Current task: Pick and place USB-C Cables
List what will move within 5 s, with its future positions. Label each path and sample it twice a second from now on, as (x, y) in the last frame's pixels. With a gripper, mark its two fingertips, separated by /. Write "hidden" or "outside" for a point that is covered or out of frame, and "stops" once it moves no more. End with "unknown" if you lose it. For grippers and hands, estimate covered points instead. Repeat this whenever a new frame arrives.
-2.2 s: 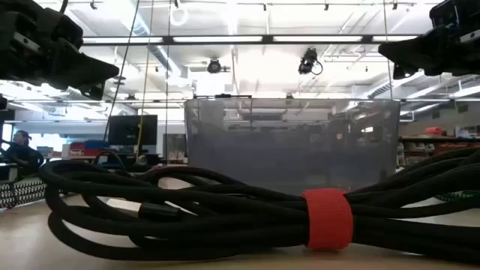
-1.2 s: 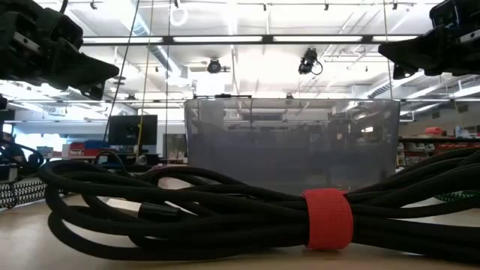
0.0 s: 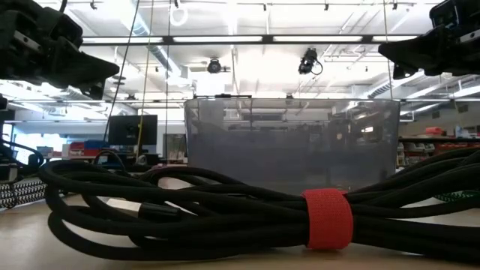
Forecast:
robot's left gripper: (118, 71)/(116, 70) (117, 73)/(116, 70) (123, 66)/(122, 63) (125, 30)/(123, 27) outside outside outside outside outside outside (111, 13)/outside
robot's right gripper: (379, 50)/(378, 51) (379, 50)/(378, 51) (381, 29)/(380, 30) outside outside outside outside outside outside (333, 20)/(340, 24) (353, 67)/(361, 67)

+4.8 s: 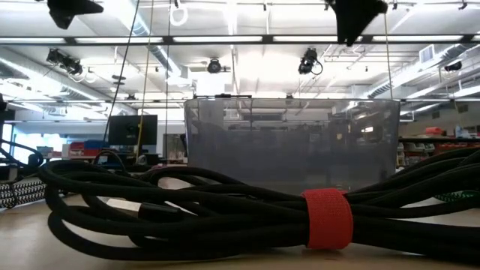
robot's left gripper: (105, 11)/outside (119, 20)/(115, 4) (125, 17)/(123, 1) stops
robot's right gripper: (341, 46)/(350, 48) (363, 106)/(371, 105) (351, 140)/(360, 142) (337, 142)/(347, 145) (347, 155)/(361, 158) (341, 156)/(355, 159) (345, 179)/(359, 181) (352, 180)/(358, 180) (353, 176)/(354, 176) (318, 118)/(319, 118) (283, 52)/(283, 52)

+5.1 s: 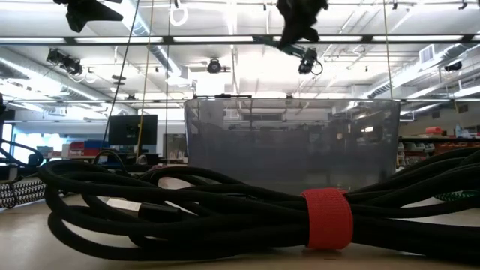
teal coiled cable: (281, 46) (263, 55) (258, 87) (252, 110) (253, 123) (252, 133) hidden hidden hidden hidden hidden
robot's left gripper: (125, 19)/(124, 3) (125, 19)/(124, 3) (124, 18)/(123, 1) (124, 18)/(123, 2) (124, 20)/(122, 3) (123, 21)/(122, 4) (123, 21)/(122, 4) (123, 21)/(122, 5) (123, 22)/(121, 6) (121, 29)/(121, 13) (137, 86)/(145, 80)
robot's right gripper: (277, 44)/(277, 44) (267, 54)/(267, 55) (270, 91)/(269, 92) (256, 113)/(256, 113) (259, 121)/(259, 122) (263, 135)/(263, 136) (261, 136)/(261, 141) (250, 101)/(251, 105) (256, 102)/(258, 105) (255, 90)/(259, 99) (239, 65)/(242, 76)

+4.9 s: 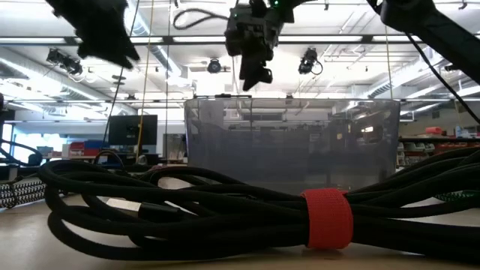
red coiled cable: (168, 168) (168, 168) (168, 168) (168, 168) (168, 168) (168, 152) (168, 113) (174, 67) (181, 40) (182, 36) (187, 34)
robot's left gripper: (135, 72)/(141, 65) (145, 123)/(154, 121) (165, 154)/(178, 150) (161, 169)/(174, 165) (167, 179)/(180, 175) (170, 178)/(171, 178) (173, 130)/(174, 129) (180, 62)/(181, 62) (192, 41)/(192, 40) (192, 42)/(192, 41) (197, 40)/(197, 39)
robot's right gripper: (240, 73)/(243, 84) (242, 21)/(244, 33) outside outside outside outside outside outside outside/(271, 2) (254, 6)/(255, 18) (264, 8)/(266, 18)

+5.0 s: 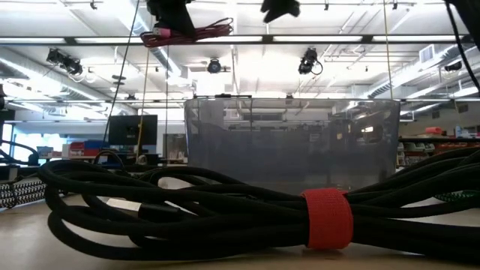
red coiled cable: (187, 34) (222, 86) (241, 106) (262, 107) (250, 113) (249, 140) hidden hidden hidden hidden hidden
robot's left gripper: (197, 40)/(197, 39) (229, 93)/(229, 92) (246, 120)/(246, 119) (266, 111)/(266, 110) (254, 119)/(254, 118) (254, 140)/(254, 139) (255, 142)/(256, 138) (235, 135)/(236, 132) (218, 66)/(218, 63) (175, 32)/(175, 29) (154, 20)/(154, 17)
robot's right gripper: (264, 8)/(266, 18) outside outside outside outside outside outside outside outside/(315, 2) (330, 45)/(336, 54) (376, 79)/(387, 86)

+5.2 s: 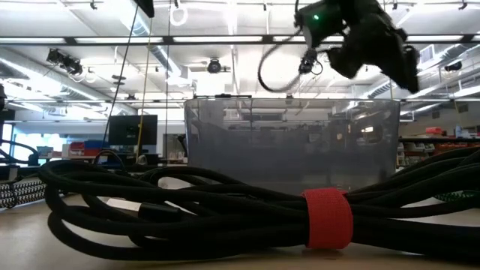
robot's left gripper: (152, 17)/(152, 14) (151, 17)/(152, 14) (151, 17)/(152, 14) (152, 17)/(152, 14) (152, 17)/(152, 14) (153, 16)/(153, 13) (153, 16)/(153, 13) outside outside outside outside
robot's right gripper: (410, 89)/(421, 93) (420, 125)/(440, 123) (395, 165)/(425, 164) (385, 167)/(412, 166) (398, 186)/(430, 186) (420, 189)/(426, 189) (371, 131)/(375, 132) outside outside outside outside

